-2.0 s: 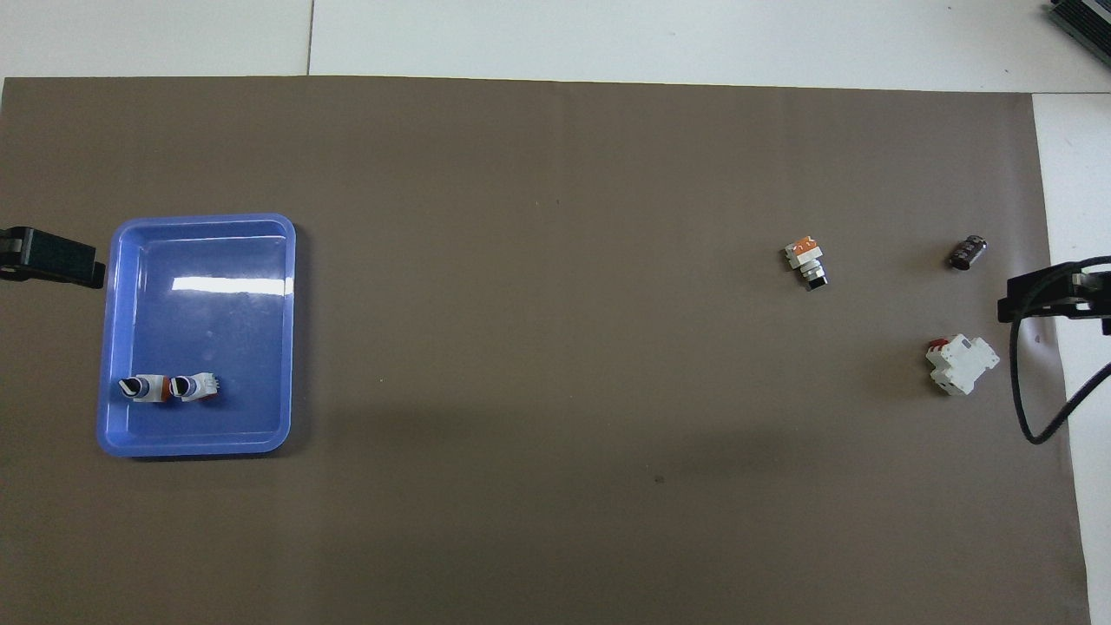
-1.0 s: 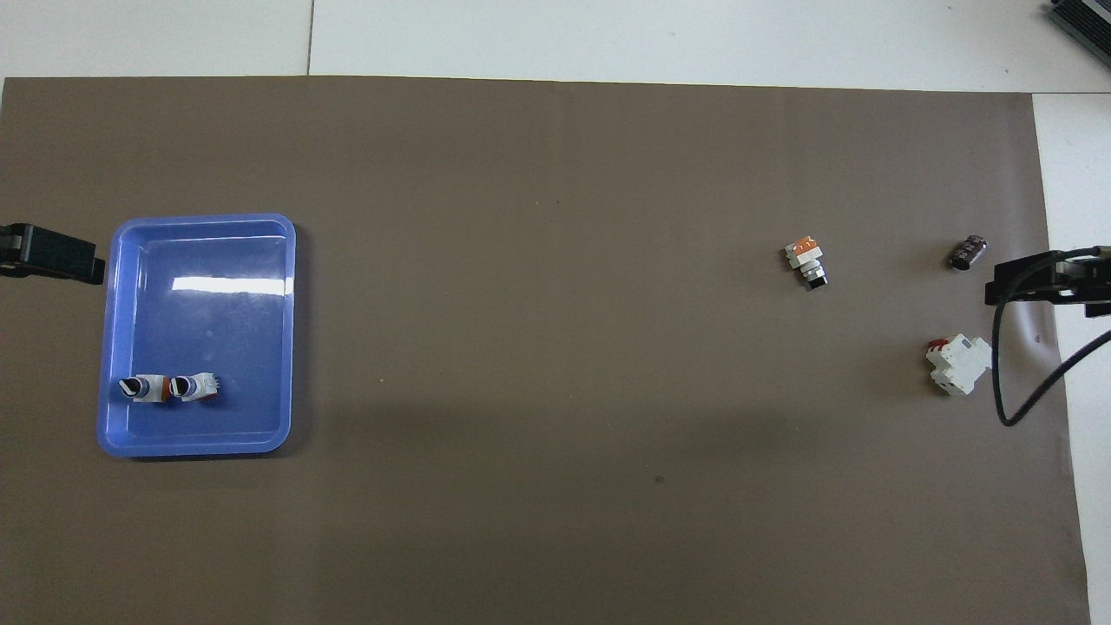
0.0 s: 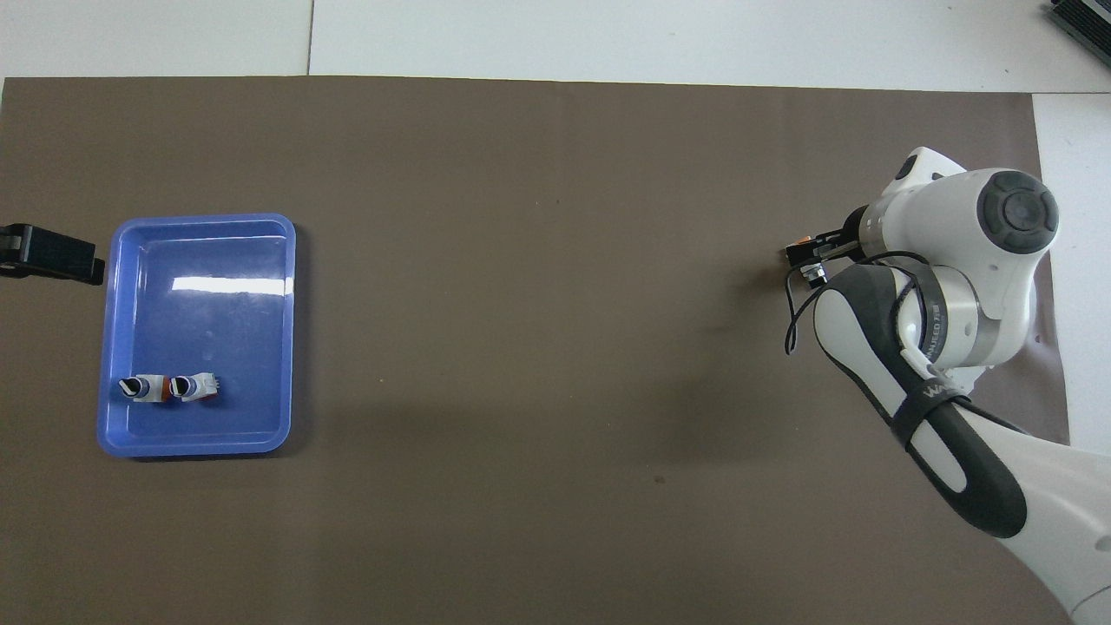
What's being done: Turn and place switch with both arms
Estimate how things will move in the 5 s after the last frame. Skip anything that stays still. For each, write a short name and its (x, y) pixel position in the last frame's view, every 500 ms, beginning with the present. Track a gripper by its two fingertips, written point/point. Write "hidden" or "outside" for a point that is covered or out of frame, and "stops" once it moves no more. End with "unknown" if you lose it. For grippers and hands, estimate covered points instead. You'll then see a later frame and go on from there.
white and orange rotary switch: (805, 262) (805, 262) (805, 262) (798, 250) (734, 221) (610, 223) (482, 225) (390, 250) (365, 261) (355, 270) (352, 264)
robot's left gripper: (91, 272)/outside (93, 272)/outside (96, 274)/outside (95, 274)/outside (97, 275)/outside (105, 290)/(4, 287) (160, 297)/(80, 309) (183, 268)/(138, 304) (175, 244)/(156, 287) (209, 247)/(196, 283) (259, 265)/(244, 299)
robot's right gripper: (836, 234)/(782, 256) (823, 233)/(773, 260) (816, 237)/(776, 259) (803, 244)/(780, 252) (748, 229)/(722, 222) (632, 223)/(613, 193) (492, 247)/(480, 206) (382, 279)/(373, 234) (379, 283)/(371, 238) (371, 291)/(362, 246) (369, 287)/(361, 241)

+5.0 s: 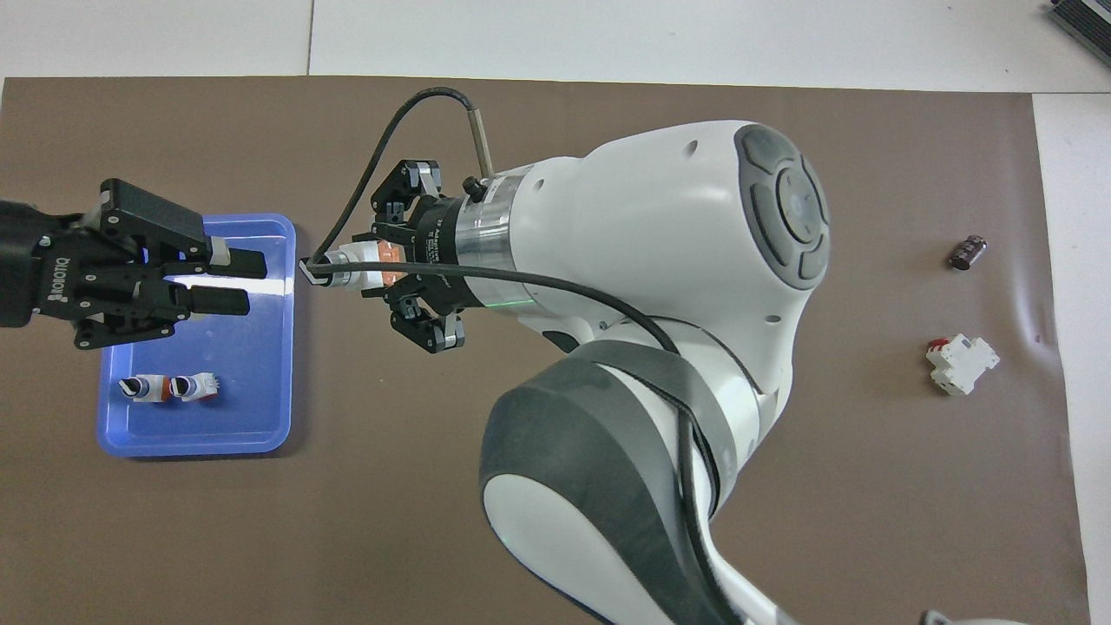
robot's left gripper: (259, 265)/(244, 299) (261, 277)/(245, 314) (291, 253)/(276, 291) (286, 251)/(271, 286) (309, 263)/(292, 296) (316, 267)/(302, 293) (314, 272)/(308, 282) (316, 272)/(311, 281) (317, 272)/(313, 282) (314, 272)/(312, 284) (308, 278)/(308, 291)

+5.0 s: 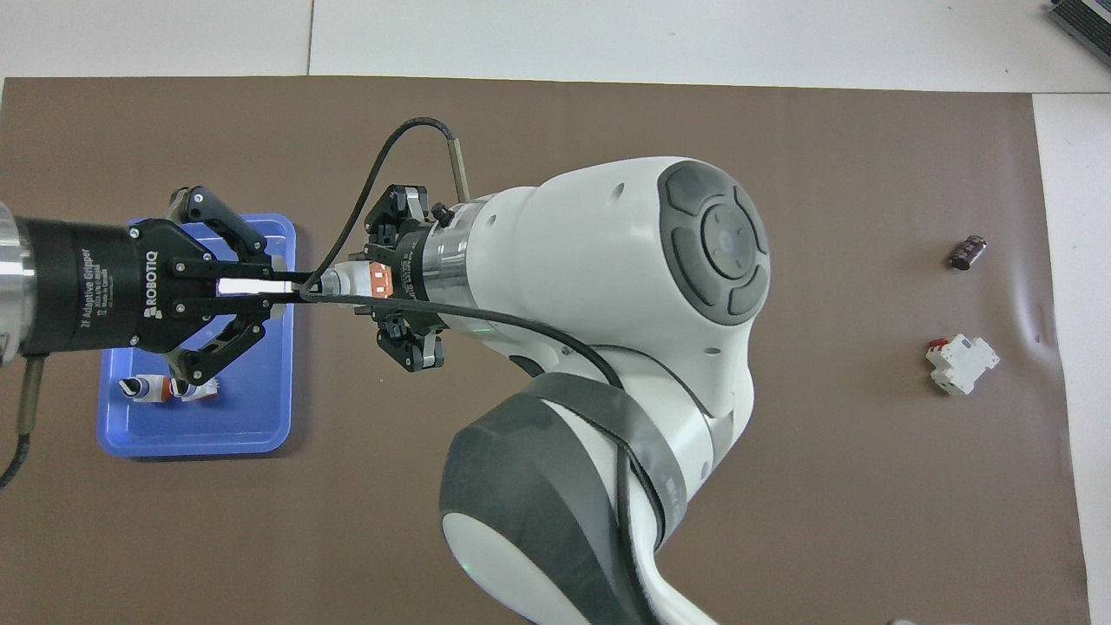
white and orange rotary switch: (349, 281) (351, 283) (352, 288) (351, 290) (351, 290) (321, 297) (269, 331) (224, 351) (220, 336) (233, 327) (238, 337)
robot's left gripper: (308, 278)/(308, 291) (310, 279)/(312, 291) (311, 285)/(315, 296) (308, 287)/(314, 296) (308, 287)/(314, 296) (284, 293)/(289, 301) (244, 326)/(249, 336) (177, 345)/(178, 355) (183, 331)/(181, 340) (209, 317)/(205, 324) (219, 327)/(212, 331)
robot's right gripper: (362, 305)/(357, 261) (364, 306)/(360, 263) (367, 311)/(362, 268) (366, 313)/(361, 270) (366, 313)/(361, 270) (393, 342)/(372, 247) (661, 270)/(597, 199) (869, 206)/(783, 180) (1045, 226)/(943, 207) (1105, 270)/(1005, 255) (1079, 290)/(985, 275)

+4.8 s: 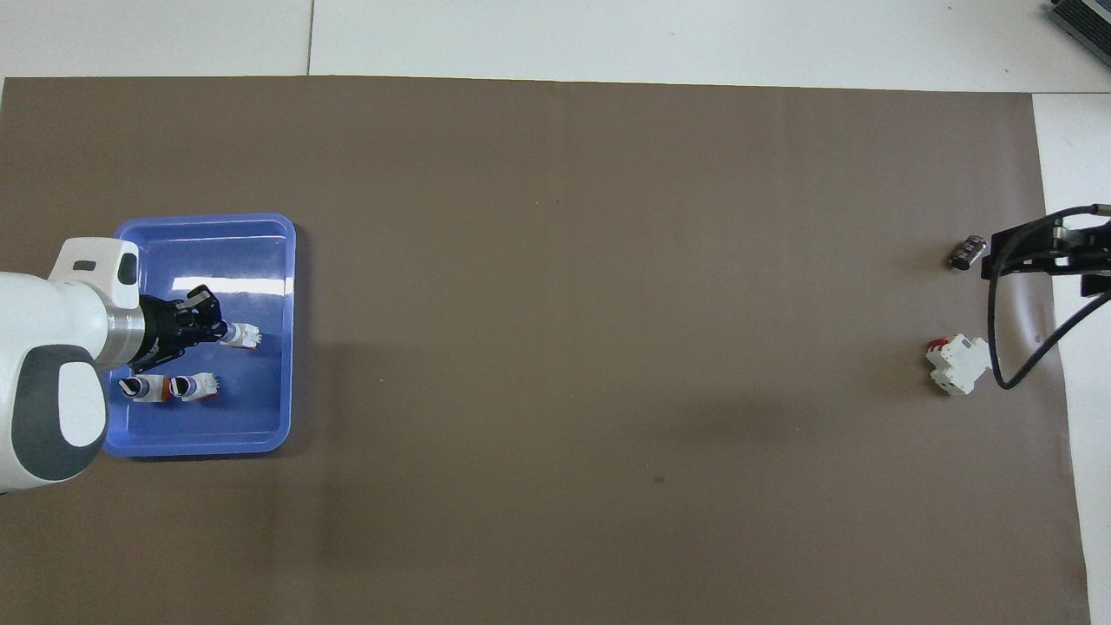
white and orange rotary switch: (238, 335) (238, 342) (236, 355) (226, 368) stops
robot's left gripper: (218, 326)/(212, 331) (219, 333)/(212, 335) (218, 346)/(210, 347) (209, 358)/(201, 358) (208, 357)/(200, 357) (217, 339)/(172, 339) (195, 294)/(144, 292) (157, 294)/(97, 288) (125, 306)/(28, 298) (133, 312)/(37, 303) (140, 298)/(45, 289)
robot's right gripper: (1079, 288)/(985, 272) (1081, 298)/(986, 284) (1079, 297)/(983, 284) (1078, 294)/(982, 285) (1075, 294)/(979, 286) (1079, 299)/(982, 291) (1076, 300)/(979, 293) (1073, 317)/(977, 309) stops

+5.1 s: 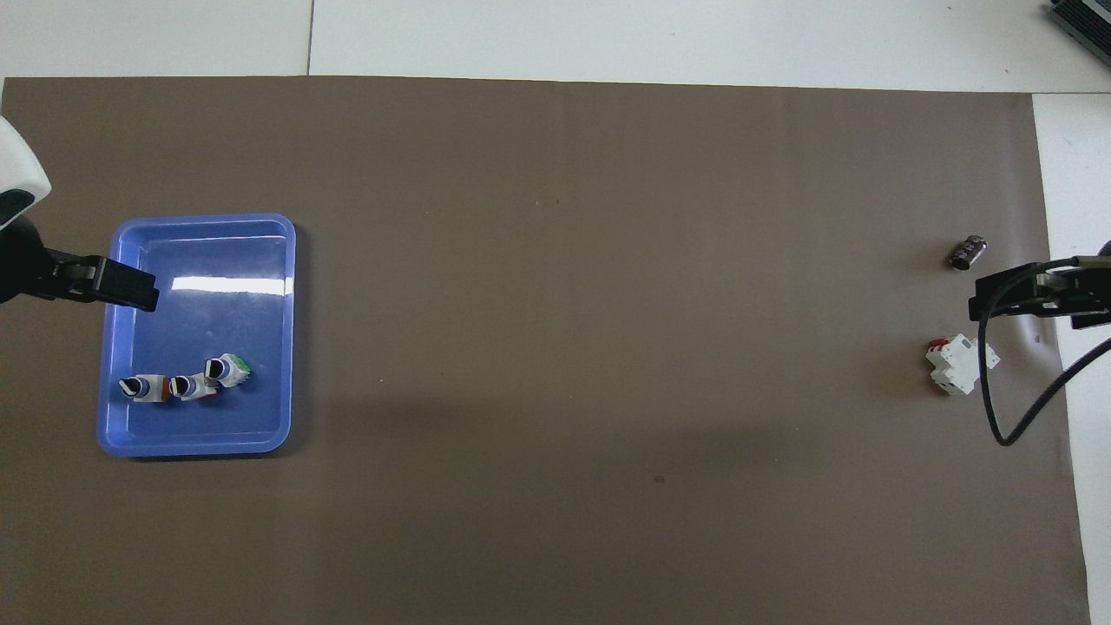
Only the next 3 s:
robot's left gripper: (147, 298)/(52, 288) (175, 301)/(81, 286) (176, 300)/(82, 285) (157, 284)/(61, 274) (155, 281)/(58, 278) (133, 292)/(33, 292) (115, 290)/(15, 298)

